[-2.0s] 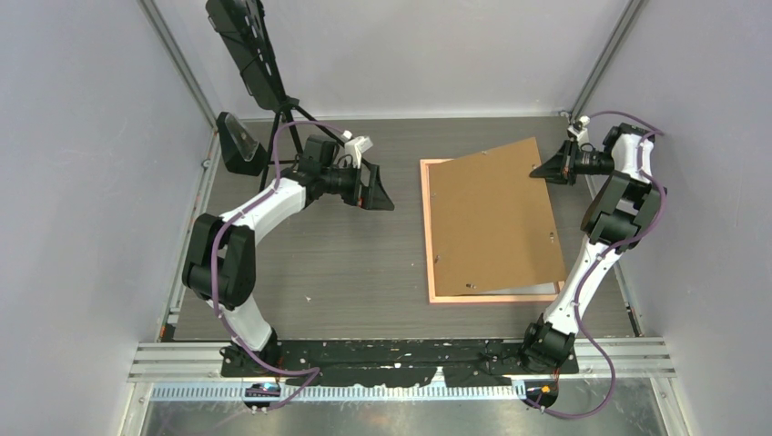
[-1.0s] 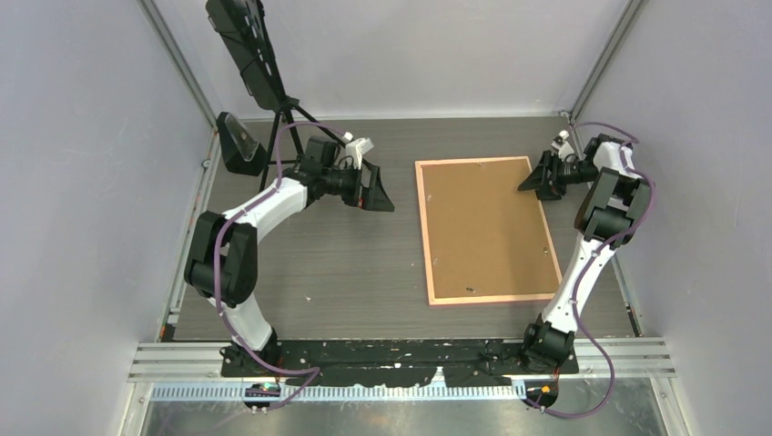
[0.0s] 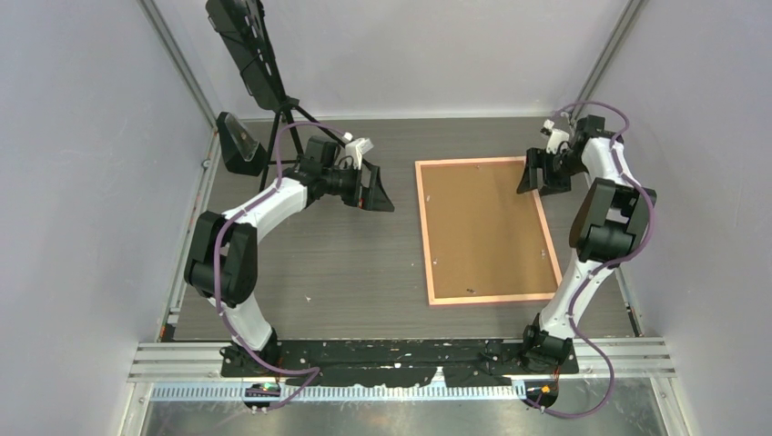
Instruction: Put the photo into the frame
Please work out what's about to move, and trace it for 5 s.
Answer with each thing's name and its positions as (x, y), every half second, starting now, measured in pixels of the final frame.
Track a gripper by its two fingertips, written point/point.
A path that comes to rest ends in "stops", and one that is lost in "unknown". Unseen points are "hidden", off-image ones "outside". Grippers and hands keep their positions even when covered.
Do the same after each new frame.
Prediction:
light wooden picture frame: (484, 230) (479, 230) (474, 230) (463, 231) (444, 233) (431, 236) (431, 238) stops
brown backing board: (484, 230) (479, 230) (474, 230) (463, 231) (444, 233) (431, 236) (431, 238) stops
robot's left gripper: (374, 203)/(393, 208) (368, 207)/(389, 210) (357, 213)/(381, 217) (355, 214)/(380, 216) (357, 223)/(384, 221) (365, 231)/(392, 230) (369, 235)/(396, 236) (372, 240)/(398, 242) (366, 238)/(393, 242) (363, 235)/(387, 240) (368, 239)/(381, 241)
robot's right gripper: (518, 191)/(539, 194) (526, 219)/(548, 218) (520, 227)/(542, 225) (501, 229)/(521, 226) (483, 229)/(502, 228) (472, 239)/(490, 239) (476, 244)/(493, 244) (481, 239)/(503, 236) (494, 246)/(516, 237) (488, 258)/(508, 247) (486, 257)/(504, 247)

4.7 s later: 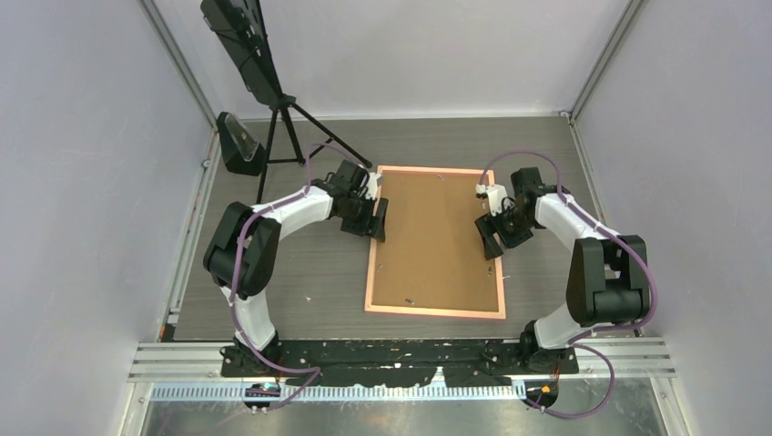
robot's right gripper: (486, 258)/(505, 247) (486, 257)/(504, 247) (487, 262)/(506, 251) (487, 267)/(505, 256) (486, 269)/(503, 258) (488, 269)/(505, 258) (489, 268)/(504, 259) (492, 267)/(508, 258) (498, 264)/(511, 259) stops

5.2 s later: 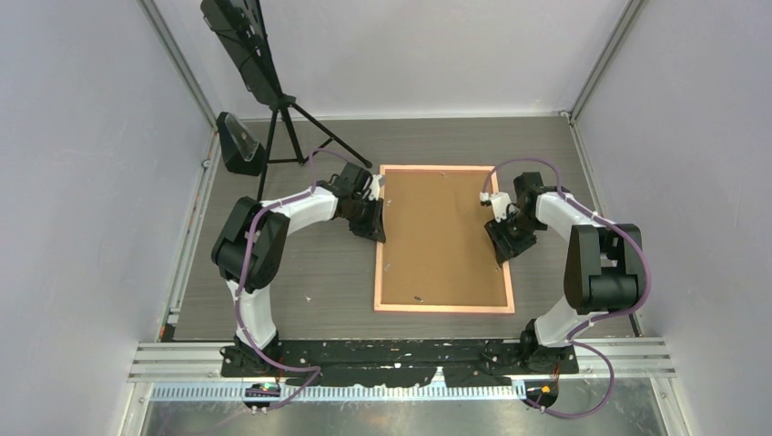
robot's right gripper: (501, 262)/(513, 256) (501, 263)/(513, 254) (501, 264)/(513, 252) (504, 245)/(522, 236) (494, 202)/(514, 199) (483, 200)/(503, 199) (484, 201)/(503, 199) (488, 200)/(501, 199) (492, 199)/(500, 198) (494, 199)/(501, 198) (492, 206)/(503, 202)

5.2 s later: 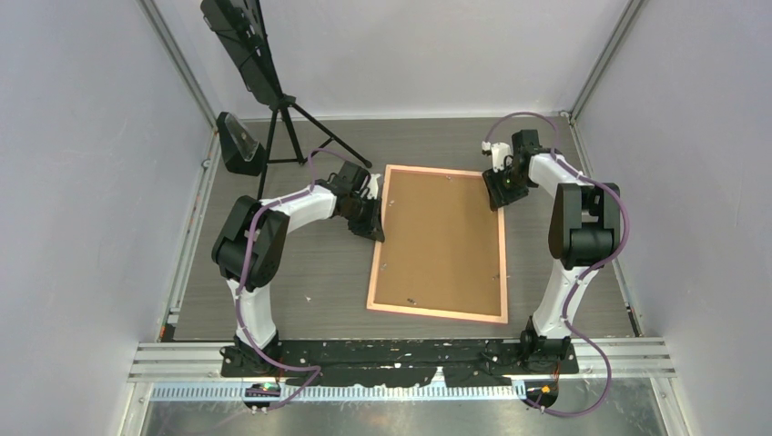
robot's right gripper: (492, 209)/(503, 204) (494, 207)/(507, 205) (490, 199)/(507, 198) (492, 202)/(509, 201) (494, 204)/(510, 203) (493, 207)/(508, 204) (496, 209)/(510, 205) (495, 210)/(508, 204) (495, 211)/(510, 203) (491, 207)/(510, 206) (492, 228)/(507, 228)

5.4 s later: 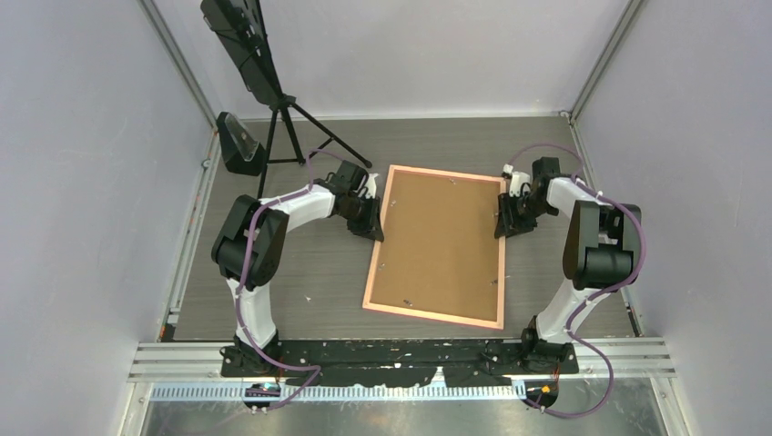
robot's left gripper: (378, 238)/(382, 238) (375, 236)/(384, 236) (370, 208)/(392, 210) (373, 202)/(392, 204) (377, 201)/(393, 203) (377, 205)/(393, 207) (375, 213)/(392, 216) (375, 213)/(390, 217) (379, 214)/(386, 216) (380, 214)/(386, 215) (379, 206)/(393, 210)

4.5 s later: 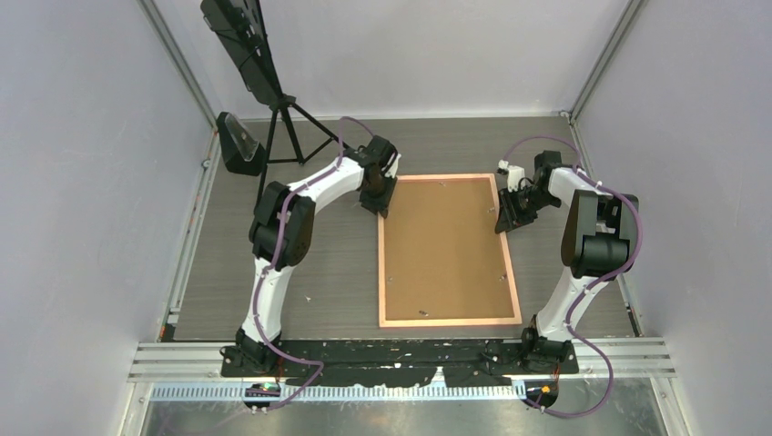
light wooden picture frame: (444, 249) (443, 248) (443, 248) (443, 248) (443, 248) (445, 246) (455, 240) stops
brown backing board: (444, 249) (443, 248) (443, 248) (443, 248) (443, 248) (445, 246) (455, 240) stops
robot's left gripper: (380, 213)/(386, 215) (379, 206)/(393, 210) (377, 209)/(388, 213) (378, 209)/(385, 211) (376, 208)/(389, 213) (369, 213)/(386, 219) (369, 232)/(389, 240) (378, 248)/(397, 258) (385, 255)/(404, 268) stops
robot's right gripper: (497, 231)/(502, 230) (497, 231)/(502, 229) (496, 231)/(501, 229) (496, 231)/(501, 229) (496, 231)/(501, 229) (497, 228)/(502, 228) (509, 219)/(514, 221) stops

